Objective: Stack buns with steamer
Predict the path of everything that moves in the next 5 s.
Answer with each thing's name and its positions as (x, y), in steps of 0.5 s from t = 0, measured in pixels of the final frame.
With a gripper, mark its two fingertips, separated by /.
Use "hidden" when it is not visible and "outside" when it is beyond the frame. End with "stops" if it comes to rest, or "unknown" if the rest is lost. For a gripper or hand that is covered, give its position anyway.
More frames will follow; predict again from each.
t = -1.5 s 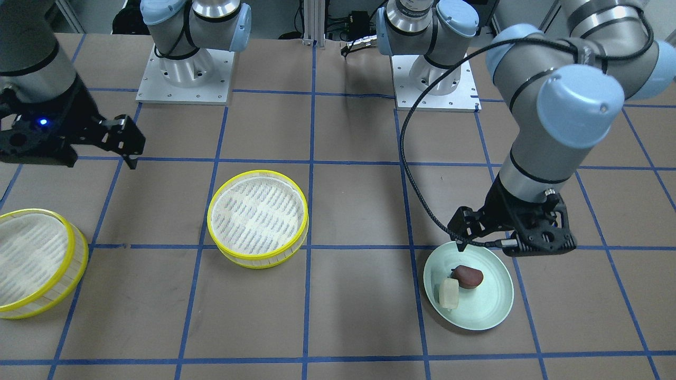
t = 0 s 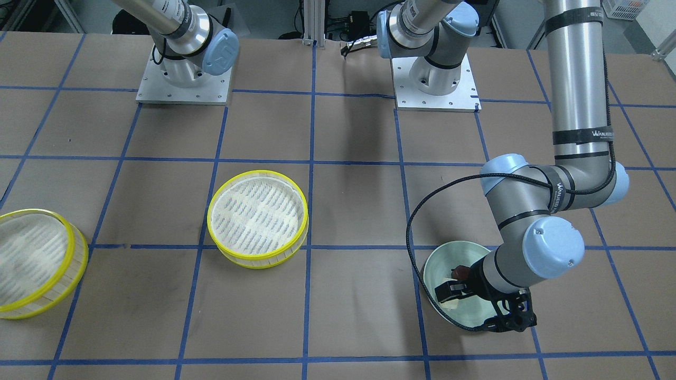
yellow-rimmed steamer tray: (31, 264) (32, 260) (34, 251) (36, 240) (54, 228) (86, 222) (119, 217) (151, 211) (184, 208) (217, 204) (239, 203)
white bun: (449, 293) (450, 293) (452, 292) (441, 287) (416, 274) (363, 260) (309, 246) (257, 232) hidden hidden hidden
robot's left gripper: (475, 293)/(440, 299) (473, 291)/(444, 299) (461, 294)/(447, 299) (455, 296)/(453, 297) (413, 272)/(411, 272) (305, 225)/(303, 225) (270, 205)/(267, 206) (289, 201)/(254, 203) (345, 221)/(302, 224) (462, 252)/(418, 254) (502, 269)/(461, 269)
robot's right gripper: outside outside outside outside outside (41, 214)/(36, 214) (78, 204)/(74, 204) (100, 202)/(96, 202) (130, 197)/(126, 196) (172, 193)/(168, 193) (190, 201)/(186, 201)

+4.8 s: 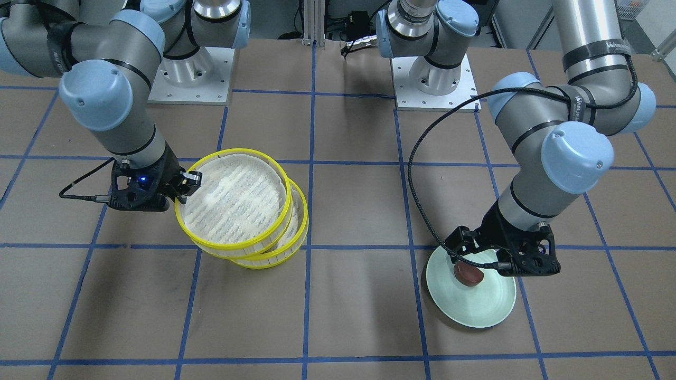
yellow-rimmed steamer tray: (233, 203) (244, 203) (250, 205) stops
brown bun: (468, 272) (468, 272) (469, 273) (470, 273) (475, 259) (481, 244) (458, 228) (395, 212) (331, 195) (288, 186) (285, 194)
robot's left gripper: (494, 259)/(452, 260) (500, 275)/(461, 276) (491, 274)/(455, 276) (476, 272)/(459, 273) (475, 269)/(471, 269) (481, 253)/(477, 253) (482, 221)/(478, 221) (424, 188)/(420, 188) (327, 172)/(323, 172) (281, 188)/(277, 188) (283, 193)/(255, 194)
robot's right gripper: (185, 198)/(181, 198) (195, 202)/(191, 202) (202, 203)/(198, 203) (206, 208)/(202, 209) (205, 208)/(201, 209) (206, 207)/(202, 207) (207, 205)/(202, 206) (217, 203)/(182, 206) (205, 199)/(156, 202) (187, 183)/(131, 185) (178, 153)/(118, 150)

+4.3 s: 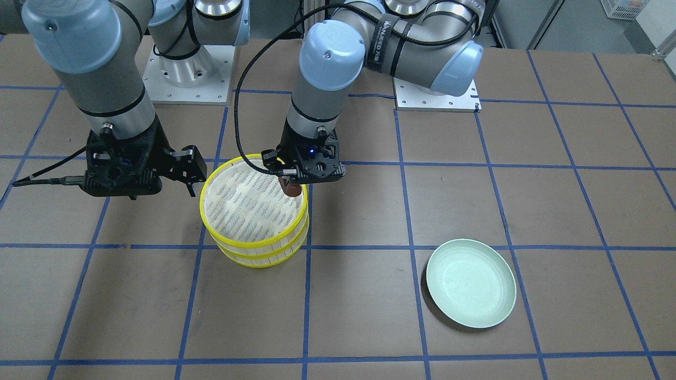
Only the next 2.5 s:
brown bun: (289, 184) (286, 191) (283, 199) stops
robot's left gripper: (293, 182)/(289, 182) (277, 194)/(263, 195) (311, 193)/(268, 195) (413, 195)/(366, 195) (476, 159)/(423, 159) (496, 150)/(443, 153)
robot's right gripper: (193, 190)/(140, 193) (178, 167)/(118, 167) (190, 136)/(133, 129) (202, 140)/(148, 132) (200, 135)/(144, 127) (200, 133)/(143, 125)

